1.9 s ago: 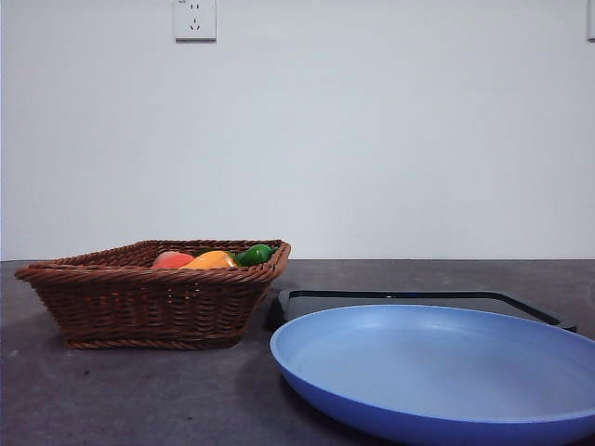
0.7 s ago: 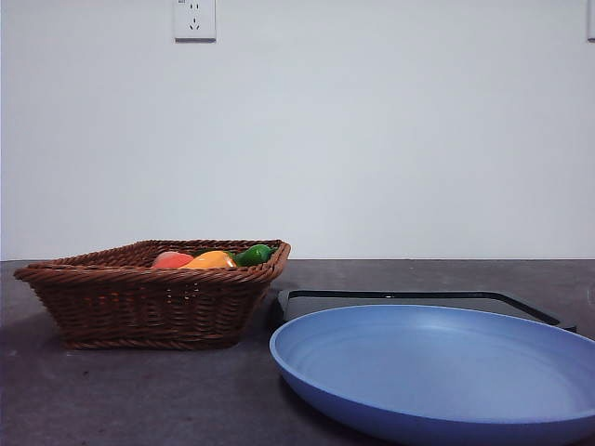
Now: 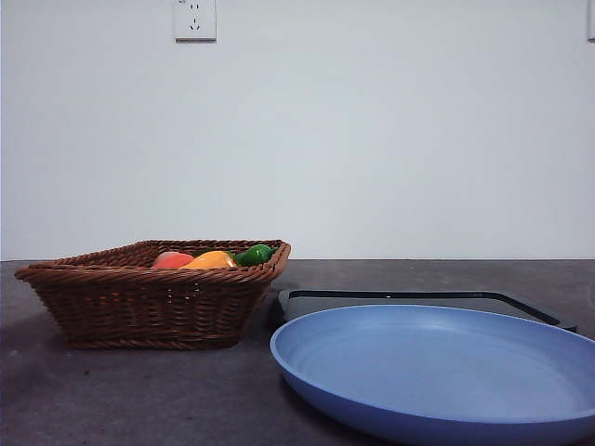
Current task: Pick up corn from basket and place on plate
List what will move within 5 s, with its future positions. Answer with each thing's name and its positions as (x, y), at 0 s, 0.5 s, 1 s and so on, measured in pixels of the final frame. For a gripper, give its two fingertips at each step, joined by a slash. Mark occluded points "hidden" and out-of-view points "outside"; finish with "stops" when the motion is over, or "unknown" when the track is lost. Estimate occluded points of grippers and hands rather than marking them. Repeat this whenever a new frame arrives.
blue plate: (443, 371) (443, 371) (443, 371) (443, 372) (447, 349) (483, 248) (536, 142) (542, 133) (542, 133) (541, 135) (476, 218)
orange corn cob: (202, 272) (202, 272) (202, 272) (202, 272) (202, 272) (202, 272) (202, 272) (205, 273) (210, 273) (211, 253) (268, 77)
left gripper: outside outside outside outside outside outside (127, 188)/(185, 158) (167, 267)/(226, 257) (180, 285)/(230, 278) (190, 256)/(233, 259) (244, 86)/(290, 71)
right gripper: outside outside outside (529, 333)/(559, 345) (540, 320)/(551, 324) (553, 258)/(564, 263) outside outside outside outside (582, 204)/(591, 211)

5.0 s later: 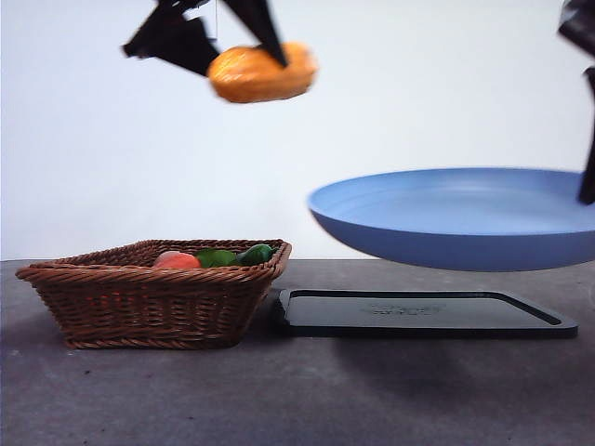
blue plate: (478, 217) (445, 232) (447, 236) (442, 242) (410, 269) (399, 295) stops
orange corn cob: (262, 72) (398, 185) (408, 202) (419, 217) (387, 252) (378, 279) stops
left gripper: (238, 82)/(284, 66) (368, 191)/(429, 184) (367, 148)/(431, 115) (348, 34)/(415, 4) outside outside outside outside outside (190, 50)/(205, 41) (198, 39)/(212, 29)
right gripper: (583, 203)/(592, 210) (550, 229)/(560, 235) (550, 231)/(560, 238) (539, 239)/(549, 244) (491, 266)/(499, 270) (476, 294)/(484, 297) (472, 278)/(509, 297) outside outside outside outside

